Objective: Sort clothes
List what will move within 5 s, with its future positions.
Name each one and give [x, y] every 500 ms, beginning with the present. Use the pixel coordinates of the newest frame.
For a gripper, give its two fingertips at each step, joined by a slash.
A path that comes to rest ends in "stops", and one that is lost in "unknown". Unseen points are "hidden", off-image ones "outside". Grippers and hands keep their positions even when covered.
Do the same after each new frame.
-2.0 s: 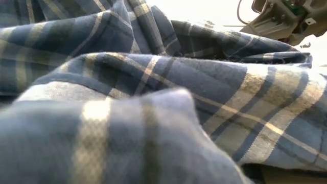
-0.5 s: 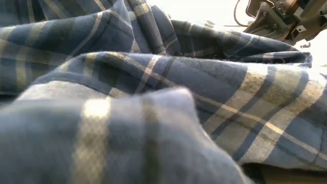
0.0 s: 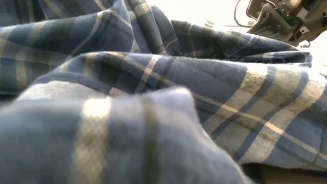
blue plaid garment: [151, 92] [151, 92] [151, 92] [146, 96] [141, 100] [127, 97] [123, 83] [139, 66] [133, 36] [147, 36] [149, 49]
robot's left gripper: [169, 90]/[170, 89] [165, 43]/[167, 40] outside outside [100, 13]/[97, 5] [98, 12]/[94, 3] [93, 31]/[88, 25] [90, 31]/[86, 26] [89, 35]/[85, 30] [86, 34]/[81, 29] [81, 35]/[75, 30]
robot's right gripper: [227, 52]/[224, 60] [227, 52]/[224, 60] [228, 51]/[225, 59] [220, 15]/[216, 30] [160, 37]/[162, 56] [66, 102]/[76, 107] [136, 29]/[136, 29] outside outside outside [157, 4]/[157, 4]

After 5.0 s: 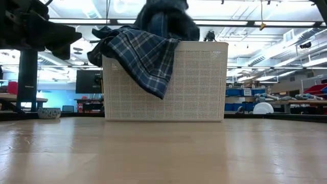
blue plaid garment: [149, 49] [149, 55] [149, 61] [149, 64] [149, 64] [149, 64] [149, 64] [149, 64] [149, 64] [154, 67] [160, 69]
beige perforated laundry basket: [165, 81] [165, 81] [165, 81] [165, 81] [165, 81] [165, 81] [165, 81] [165, 81] [165, 81] [168, 81] [172, 81]
robot's right gripper: [157, 4]/[157, 4] [158, 69]/[158, 69] [162, 74]/[164, 75] [175, 18]/[178, 23] [186, 10]/[188, 16] [186, 15]/[189, 21] [184, 9]/[186, 16] [169, 7]/[171, 13] [121, 15]/[125, 19] [131, 80]/[135, 81] [137, 77]/[140, 77]

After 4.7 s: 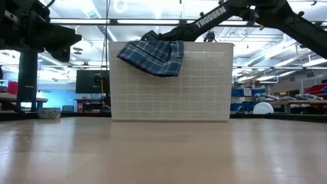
blue plaid garment: [157, 69] [161, 69] [161, 69] [161, 69] [161, 69] [161, 69] [161, 67] [163, 68] [163, 69] [164, 70] [166, 67]
robot's right gripper: [135, 98]/[139, 98] [141, 52]/[144, 53] [179, 26]/[182, 29] [209, 38]/[211, 39] [195, 87]/[200, 88] [181, 77]/[187, 79] [157, 22]/[157, 22] [163, 41]/[163, 41] [156, 86]/[158, 87] [159, 49]/[163, 52] [179, 17]/[182, 22]

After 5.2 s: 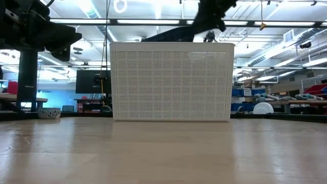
blue plaid garment: [168, 68] [171, 71] [170, 73] [169, 76] stops
robot's right gripper: [189, 28]/[193, 33] [208, 45]/[213, 47] [187, 19]/[190, 24] [175, 67]/[179, 70] [168, 64]/[172, 69] [179, 6]/[181, 13] [215, 7]/[214, 15] [236, 33]/[233, 41] [249, 42]/[245, 49] [255, 57]/[251, 64] [256, 60]/[252, 66]

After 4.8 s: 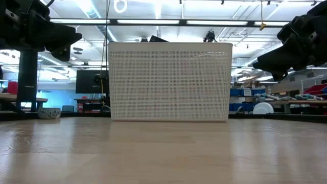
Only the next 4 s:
robot's right gripper: [257, 61]/[252, 66] [249, 64]/[248, 68] [247, 63]/[247, 66] stops

